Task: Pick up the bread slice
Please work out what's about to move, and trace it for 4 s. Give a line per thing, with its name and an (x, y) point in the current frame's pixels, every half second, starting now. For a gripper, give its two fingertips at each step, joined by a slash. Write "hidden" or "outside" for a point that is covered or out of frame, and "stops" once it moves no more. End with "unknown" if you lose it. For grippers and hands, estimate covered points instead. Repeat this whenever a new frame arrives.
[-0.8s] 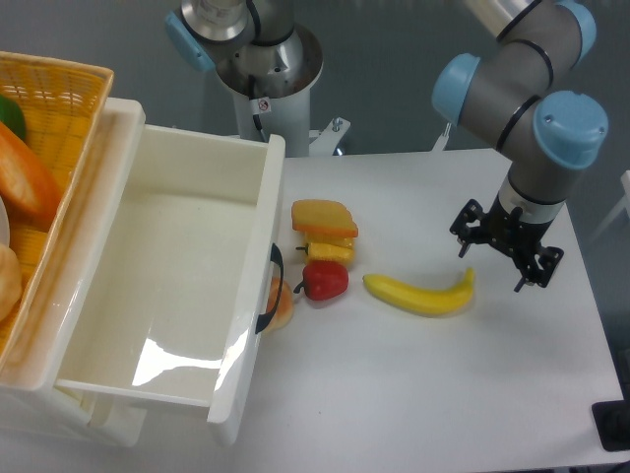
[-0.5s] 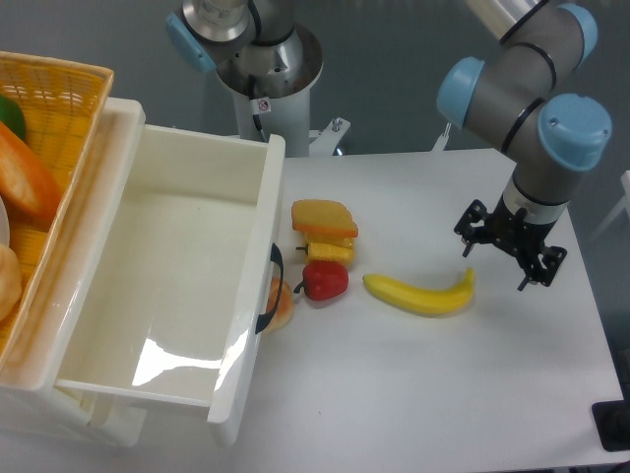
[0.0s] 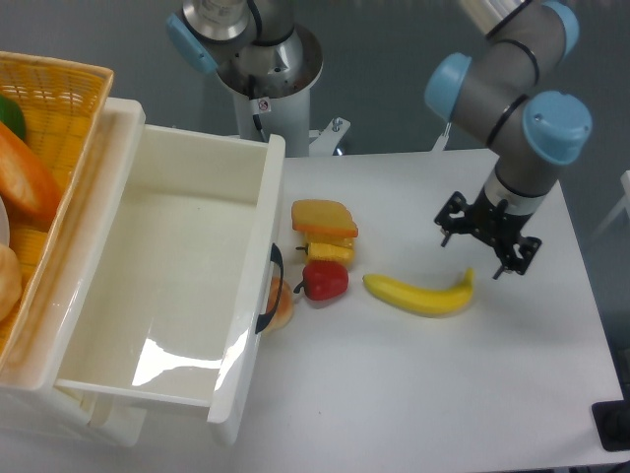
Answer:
bread slice: (324, 218) (324, 218) (324, 218) (324, 218) (324, 218) (323, 218) (320, 220) (333, 226) (393, 229)
yellow bell pepper: (329, 247) (329, 247) (329, 247) (329, 247) (329, 247) (329, 247) (330, 251) (337, 256) (342, 257)
gripper: (500, 275)/(453, 246) (457, 266)/(412, 235) (394, 271)/(359, 231) (367, 256)/(345, 209) (355, 258)/(337, 212) (351, 251)/(337, 214) (340, 237)/(338, 230) (353, 231)/(353, 230) (414, 219)/(414, 219)

